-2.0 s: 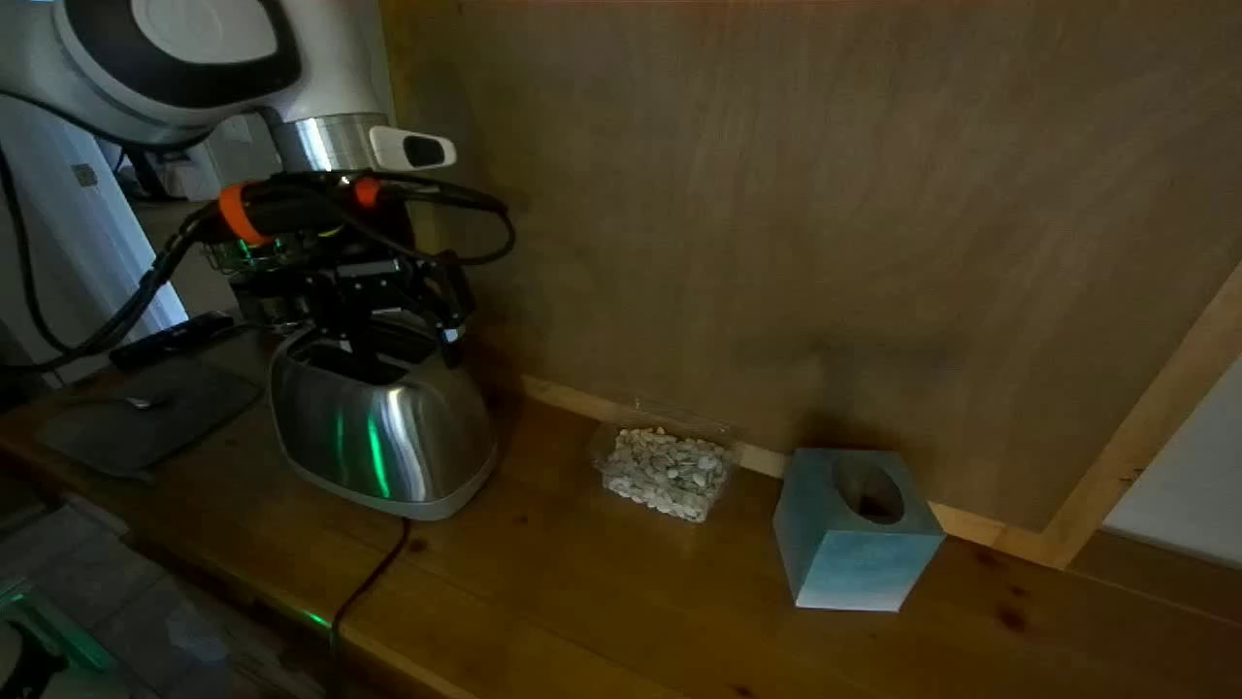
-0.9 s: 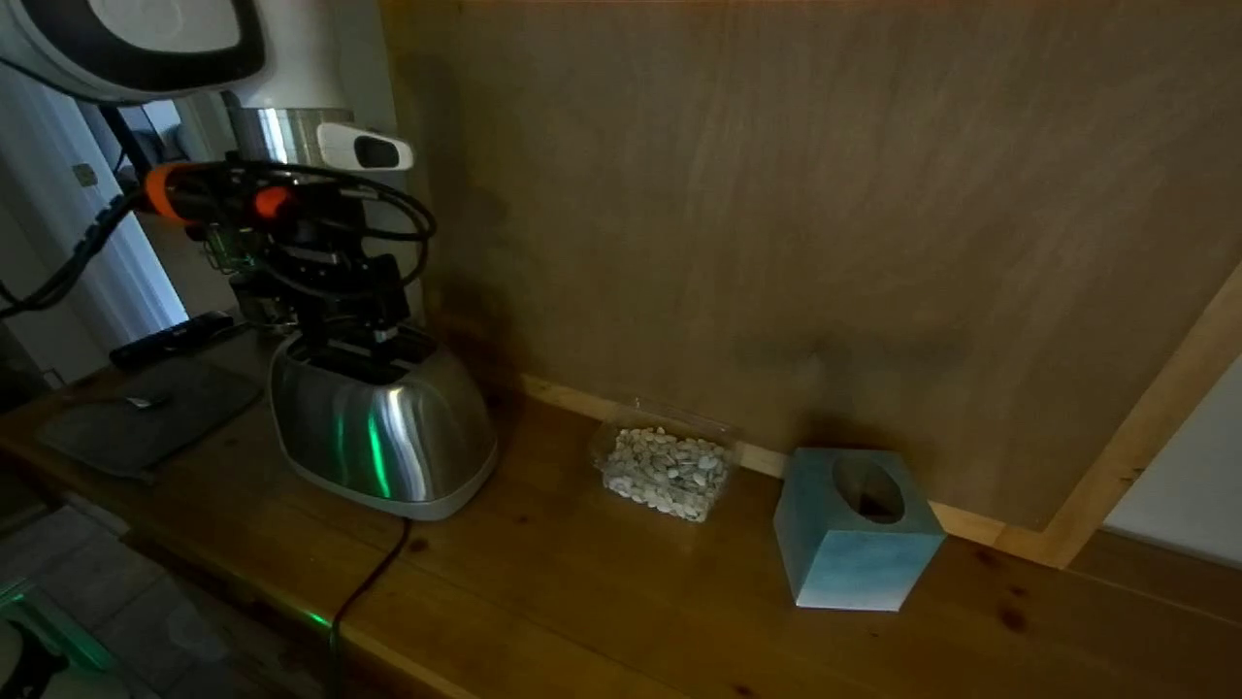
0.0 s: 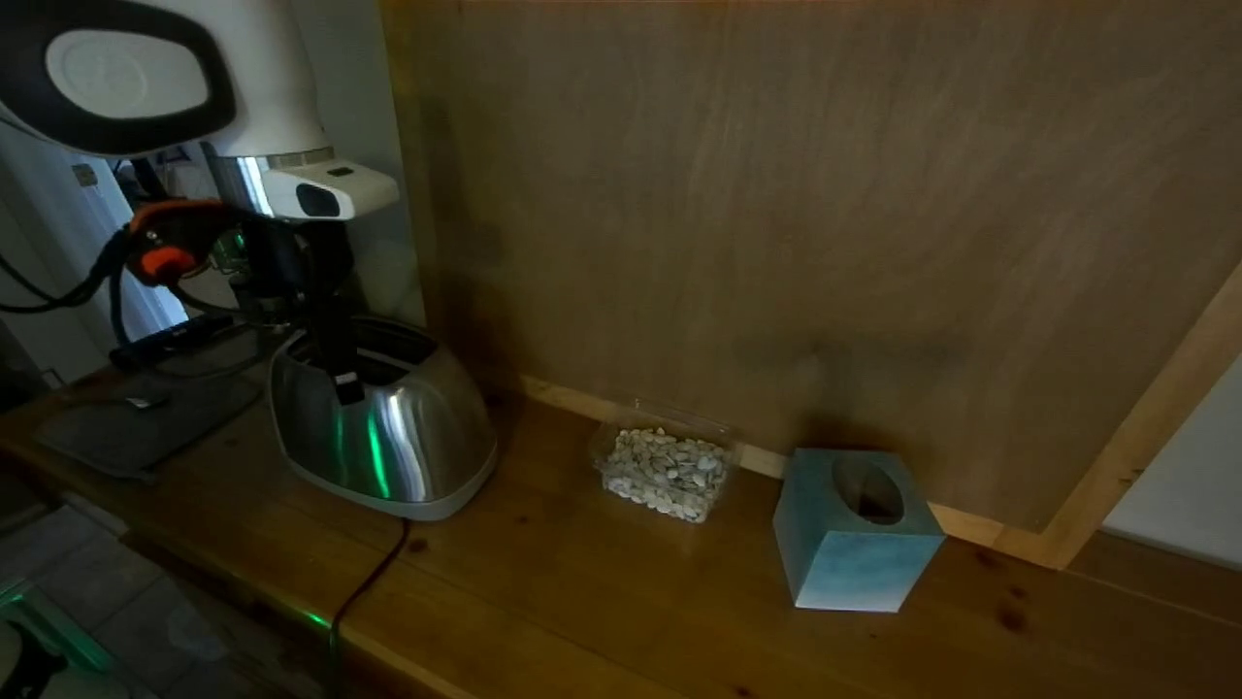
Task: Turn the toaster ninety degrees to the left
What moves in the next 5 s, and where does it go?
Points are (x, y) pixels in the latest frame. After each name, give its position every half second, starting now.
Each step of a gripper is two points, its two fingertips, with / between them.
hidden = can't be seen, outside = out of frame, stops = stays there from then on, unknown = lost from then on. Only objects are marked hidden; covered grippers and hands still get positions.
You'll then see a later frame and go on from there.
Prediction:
stainless steel toaster: (382, 419) (382, 419) (382, 419) (382, 419) (382, 419) (382, 419) (385, 417) (389, 411) (375, 410) (360, 414) (350, 418)
gripper: (352, 396)/(339, 361) (365, 395)/(354, 357) (370, 405)/(360, 365) (374, 414)/(367, 382) (375, 419)/(370, 390) (374, 418)/(373, 394) (376, 416)/(374, 394) (393, 407)/(386, 387) (397, 399)/(382, 382) (401, 394)/(377, 383) (411, 386)/(380, 382)

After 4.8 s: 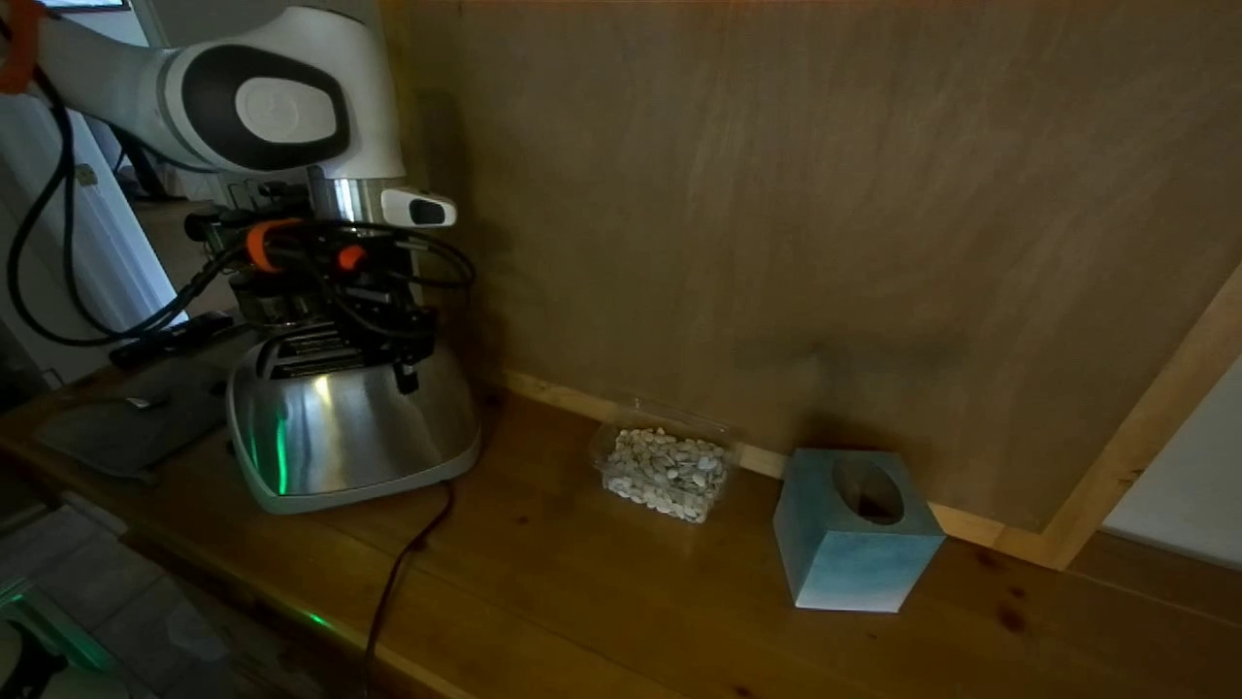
stainless steel toaster: (351, 417) (347, 419) (344, 421) (338, 422) (335, 424) stops
gripper: (408, 388)/(380, 381) (414, 385)/(382, 381) (415, 385)/(383, 383) (415, 373)/(380, 375) (417, 367)/(381, 372) (415, 362)/(378, 370) (414, 360)/(377, 369) (413, 358)/(373, 368) (413, 338)/(337, 357) (406, 316)/(330, 334) (372, 297)/(298, 302)

